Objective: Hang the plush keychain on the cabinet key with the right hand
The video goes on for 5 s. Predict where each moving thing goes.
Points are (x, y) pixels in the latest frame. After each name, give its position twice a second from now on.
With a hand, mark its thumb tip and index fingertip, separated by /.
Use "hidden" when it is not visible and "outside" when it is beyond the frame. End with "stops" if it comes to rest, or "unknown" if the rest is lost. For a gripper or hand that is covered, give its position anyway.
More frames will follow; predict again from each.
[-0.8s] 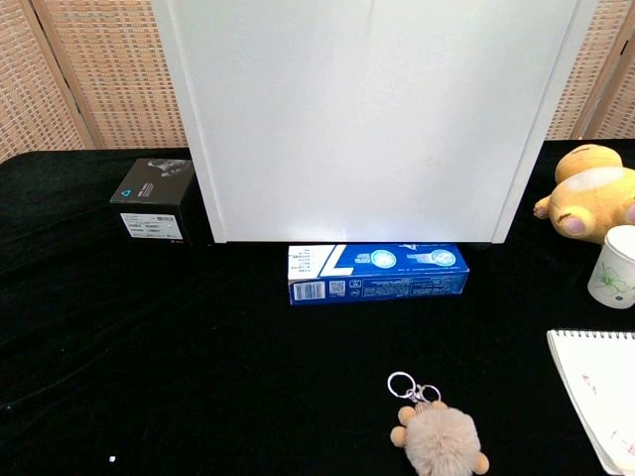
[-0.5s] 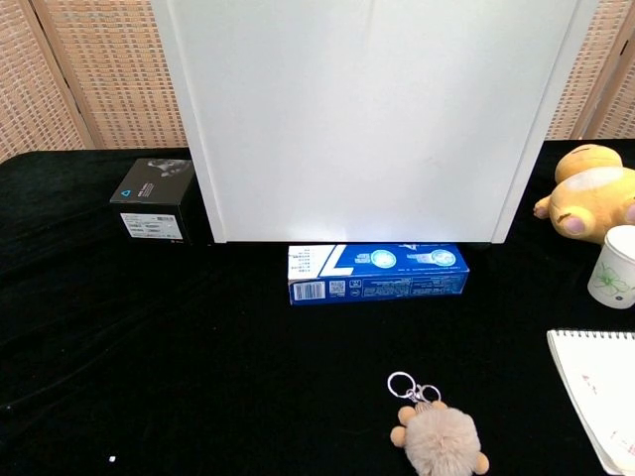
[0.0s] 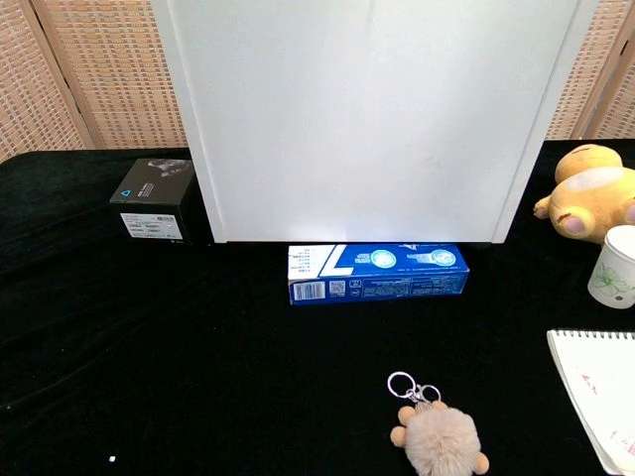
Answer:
beige plush keychain: (438, 436) (438, 436) (438, 436) (438, 436) (438, 436) (438, 436) (438, 436) (437, 436) (431, 428) (410, 377) (394, 261)
right robot hand: outside outside (471, 341)/(440, 317) (420, 361)/(400, 346) (407, 373)/(393, 360) (403, 375)/(394, 365) (401, 379)/(396, 373) (398, 378)/(394, 375) (388, 363)/(384, 359) (381, 309)/(376, 303) (392, 188)/(386, 180)

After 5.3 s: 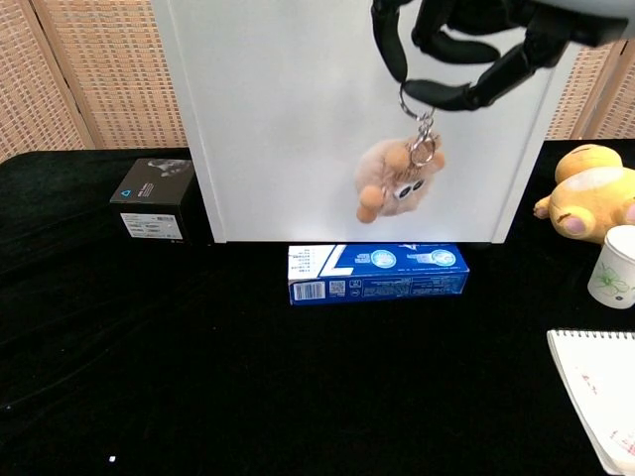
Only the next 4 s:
beige plush keychain: (400, 173) (406, 66) (424, 71) (392, 64) (376, 58) (371, 67) (379, 88) stops
robot's right hand: (460, 42) outside outside outside outside outside outside outside outside

